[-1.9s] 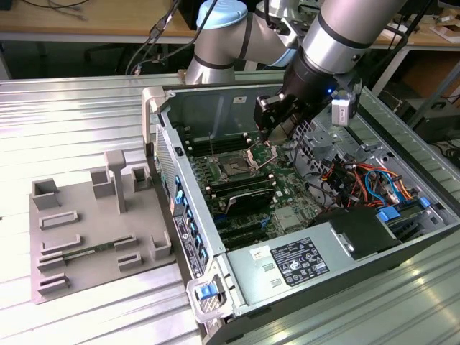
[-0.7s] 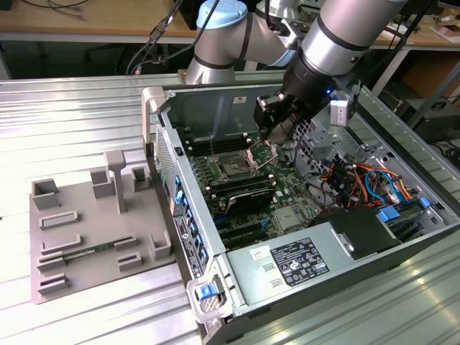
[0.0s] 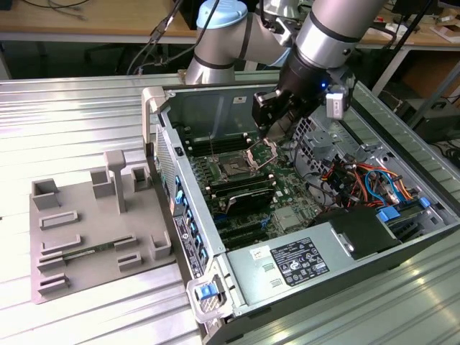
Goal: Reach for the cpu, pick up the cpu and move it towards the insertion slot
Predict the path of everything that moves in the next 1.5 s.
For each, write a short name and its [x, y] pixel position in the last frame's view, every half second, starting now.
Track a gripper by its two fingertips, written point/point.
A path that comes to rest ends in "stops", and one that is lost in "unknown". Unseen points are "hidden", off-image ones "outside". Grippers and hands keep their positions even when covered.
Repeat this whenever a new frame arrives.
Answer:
square metallic CPU: [276, 129] [274, 127] [272, 125] [270, 122]
gripper: [281, 131]/[262, 135] [280, 130]/[261, 134] [276, 123]/[257, 127] [274, 121]/[256, 125]

